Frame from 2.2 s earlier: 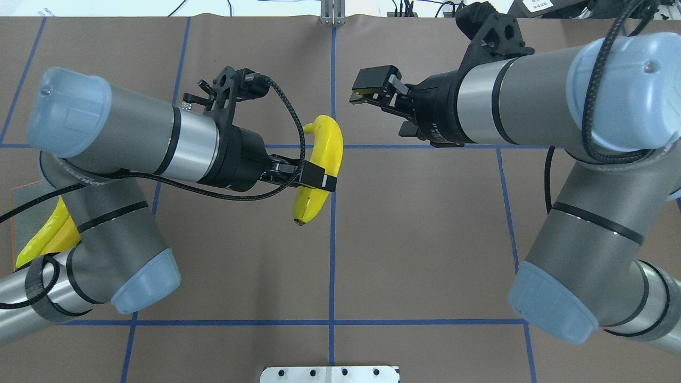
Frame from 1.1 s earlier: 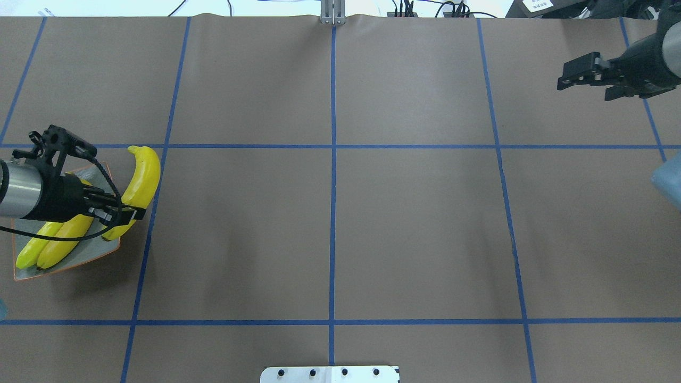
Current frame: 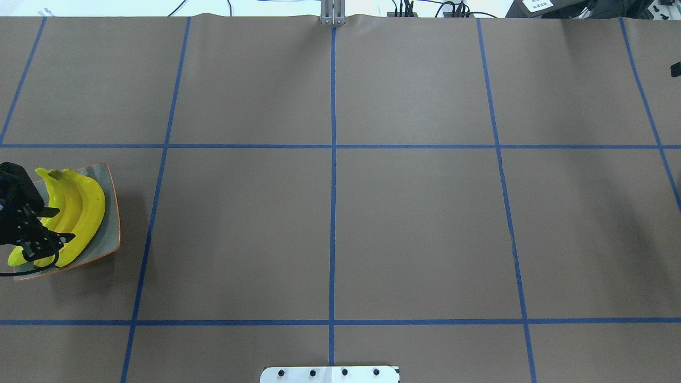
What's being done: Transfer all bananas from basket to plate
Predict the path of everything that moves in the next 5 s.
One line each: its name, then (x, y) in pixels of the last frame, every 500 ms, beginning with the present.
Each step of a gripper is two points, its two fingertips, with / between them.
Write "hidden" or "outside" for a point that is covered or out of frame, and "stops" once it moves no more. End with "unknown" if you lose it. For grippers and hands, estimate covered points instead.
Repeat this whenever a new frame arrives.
robot's left gripper: (59, 215)/(71, 236) (67, 191)/(85, 226) (95, 165)/(115, 195) (102, 160)/(123, 189) (103, 158)/(123, 189) (105, 157)/(125, 188) (106, 156)/(126, 186) (106, 155)/(126, 186) (105, 156)/(126, 186) (106, 156)/(127, 187) (119, 149)/(142, 176)
robot's right gripper: (675, 73)/outside outside outside outside outside outside outside outside outside outside outside

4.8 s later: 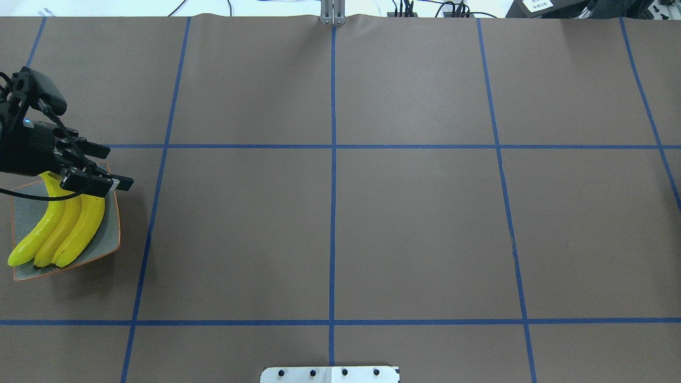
yellow banana: hidden hidden hidden hidden (459, 104) (396, 128) (364, 147) (356, 149) (356, 142) (350, 138) (291, 141)
robot's left gripper: (110, 154)/(131, 184) (139, 147)/(163, 171) (223, 160)/(253, 176) (297, 167)/(333, 176) (328, 158)/(369, 159) (333, 156)/(374, 154) (338, 160)/(378, 157) (349, 163)/(378, 161) (356, 163)/(373, 162) (338, 167)/(355, 166) (275, 171)/(289, 171)
robot's right gripper: outside outside (631, 74)/(647, 84) (534, 63)/(546, 77) (445, 65)/(456, 84) (395, 87)/(407, 106) (361, 104)/(373, 122) (352, 104)/(365, 123) (352, 95)/(372, 123) (374, 76)/(404, 115) (453, 72)/(484, 102)

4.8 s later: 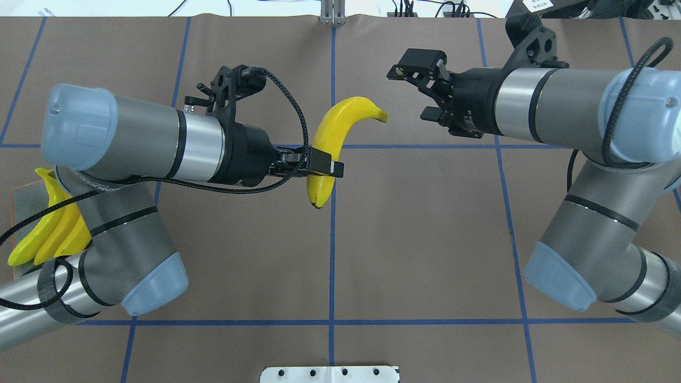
yellow banana: (334, 143) (233, 139) (148, 148) (100, 175) (70, 196) (59, 211) (56, 214) stops
robot's left gripper: (308, 172)/(323, 171) (215, 165)/(228, 169) (127, 169)/(134, 180) (76, 186)/(77, 203) (44, 199)/(39, 216) (38, 212)/(31, 229) (38, 206)/(25, 236) (28, 168)/(15, 204) (3, 125)/(8, 151) outside/(5, 133) outside
robot's right gripper: (416, 74)/(447, 108) (505, 76)/(539, 100) (612, 85)/(650, 99) outside outside outside outside outside outside outside outside

